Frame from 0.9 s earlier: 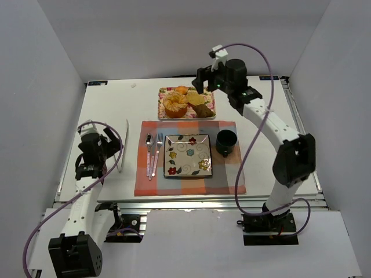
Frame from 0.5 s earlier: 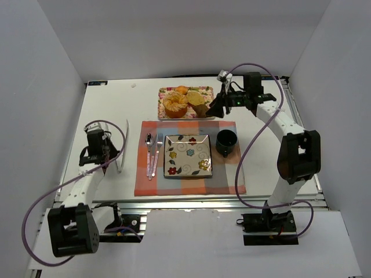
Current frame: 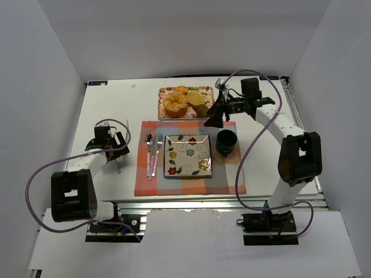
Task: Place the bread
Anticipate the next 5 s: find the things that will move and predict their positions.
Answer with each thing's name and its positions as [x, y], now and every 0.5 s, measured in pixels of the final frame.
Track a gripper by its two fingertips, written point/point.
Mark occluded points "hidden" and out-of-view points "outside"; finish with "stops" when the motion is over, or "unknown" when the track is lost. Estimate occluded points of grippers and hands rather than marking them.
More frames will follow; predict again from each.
metal tongs: [119, 145] [121, 144] [121, 132] [139, 105] [167, 89] [183, 92] [186, 102] [184, 109] [181, 110] [178, 110] [180, 107]
large orange ring cake: [175, 105] [175, 105] [175, 105] [175, 105] [175, 105] [175, 105] [175, 105] [175, 105] [173, 104] [169, 103] [167, 103]
robot's left gripper: [109, 158]/[125, 151] [114, 152]/[127, 149] [120, 151]/[122, 150] [140, 107]/[145, 105] [167, 96]/[171, 93] [185, 99]/[189, 96] [188, 106]/[192, 101] [185, 114]/[189, 110] [181, 116]/[186, 112] [176, 116]/[180, 111] [179, 111]/[183, 106]
robot's right gripper: [203, 124]/[206, 113] [204, 123]/[207, 113] [206, 123]/[209, 113] [209, 121]/[212, 111] [213, 118]/[217, 109] [218, 116]/[222, 107] [219, 117]/[223, 108] [218, 119]/[222, 110] stops

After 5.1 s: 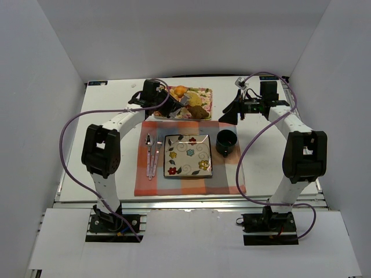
metal tongs: [180, 106] [179, 108] [180, 108] [182, 108] [184, 105] [185, 102] [177, 121] [168, 159] [165, 162] [155, 151] [123, 132]
yellow bread slice: [192, 100] [192, 100] [192, 100] [193, 99] [195, 95] [199, 92] [200, 104] [193, 147] stops
robot's left gripper: [179, 111]/[183, 106] [178, 115]/[182, 109] [179, 116]/[183, 111] [181, 114]/[184, 110] [184, 109]/[186, 107] [187, 106]/[188, 103] [177, 126]/[179, 124] [167, 163]/[169, 162] [159, 171]/[167, 168] [151, 156]/[157, 154] [120, 139]/[128, 137]

